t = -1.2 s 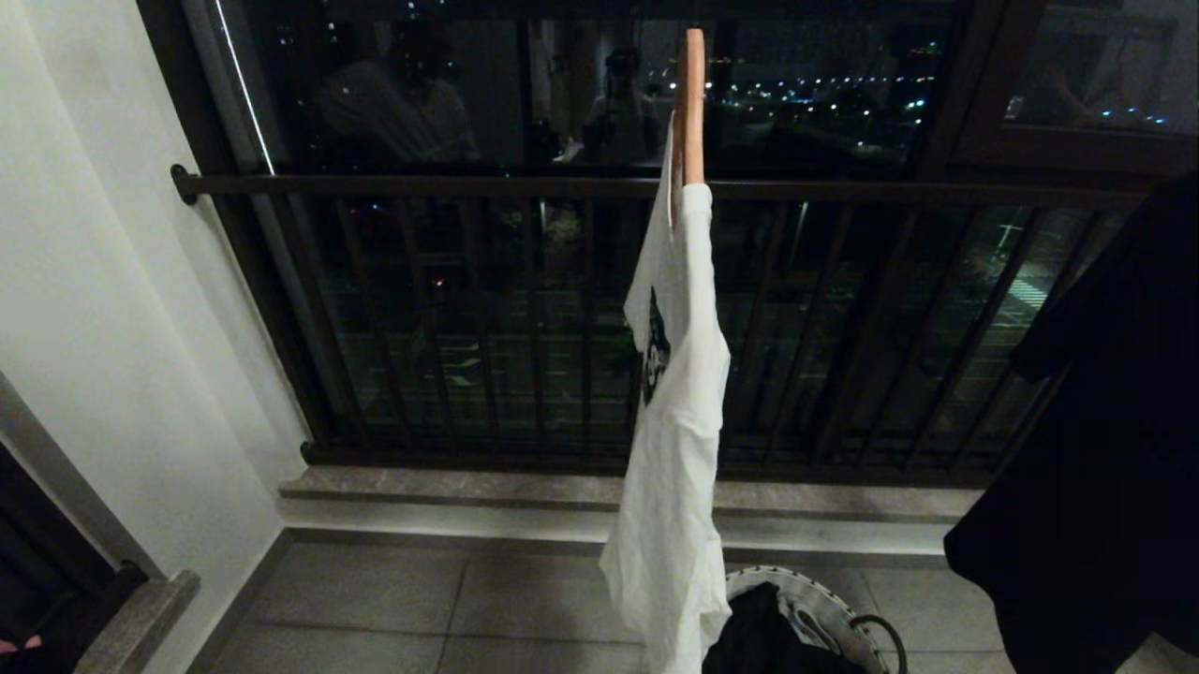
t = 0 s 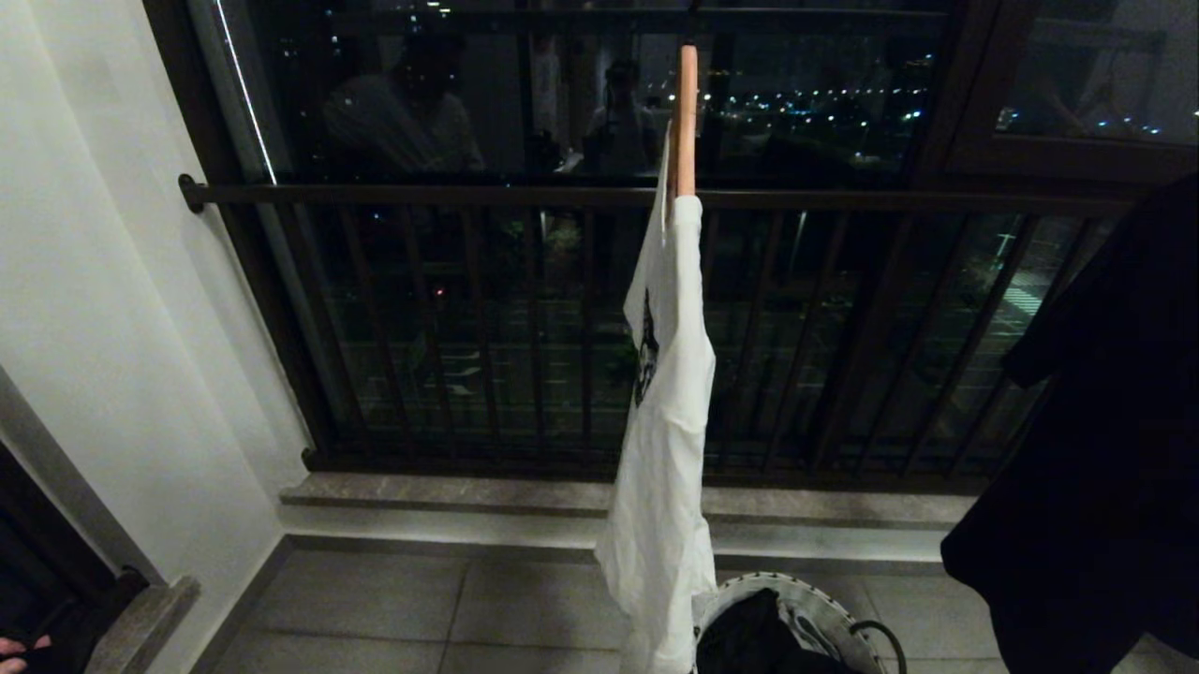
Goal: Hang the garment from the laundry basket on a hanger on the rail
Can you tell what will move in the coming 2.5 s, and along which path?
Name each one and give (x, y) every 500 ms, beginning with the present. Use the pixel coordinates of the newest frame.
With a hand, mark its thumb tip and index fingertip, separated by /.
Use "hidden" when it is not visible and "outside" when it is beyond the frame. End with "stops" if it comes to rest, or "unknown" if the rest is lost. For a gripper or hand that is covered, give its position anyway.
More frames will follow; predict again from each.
person's hand: (24, 663)/(45, 640) (70, 615)/(85, 597) (137, 541)/(146, 532) stops

